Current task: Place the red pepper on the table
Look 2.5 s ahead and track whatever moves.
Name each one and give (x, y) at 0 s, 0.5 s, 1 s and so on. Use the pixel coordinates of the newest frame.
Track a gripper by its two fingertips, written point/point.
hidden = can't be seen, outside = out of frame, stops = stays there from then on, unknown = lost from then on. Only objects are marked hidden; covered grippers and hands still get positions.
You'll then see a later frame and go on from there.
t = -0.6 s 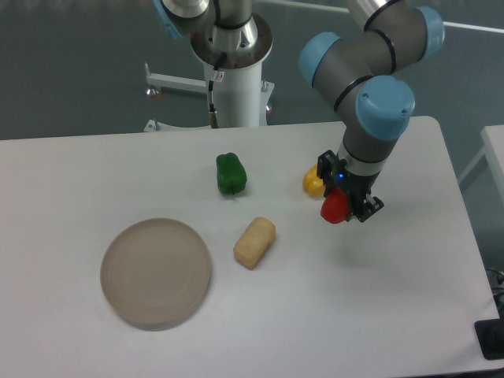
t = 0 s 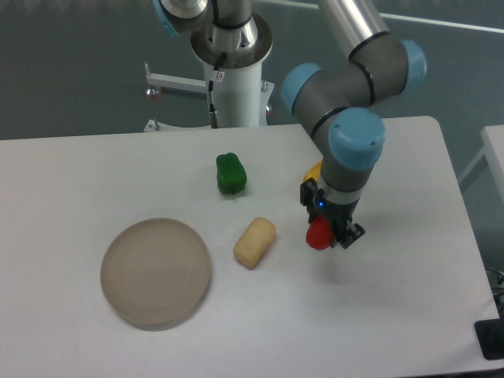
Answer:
red bell pepper: (320, 229) (303, 258) (295, 275) (295, 280) stops
gripper: (324, 239)/(318, 232) (310, 265)/(303, 260) (303, 284)/(294, 277) (310, 296)/(278, 268) (338, 248)/(305, 220) (354, 217)/(325, 185)

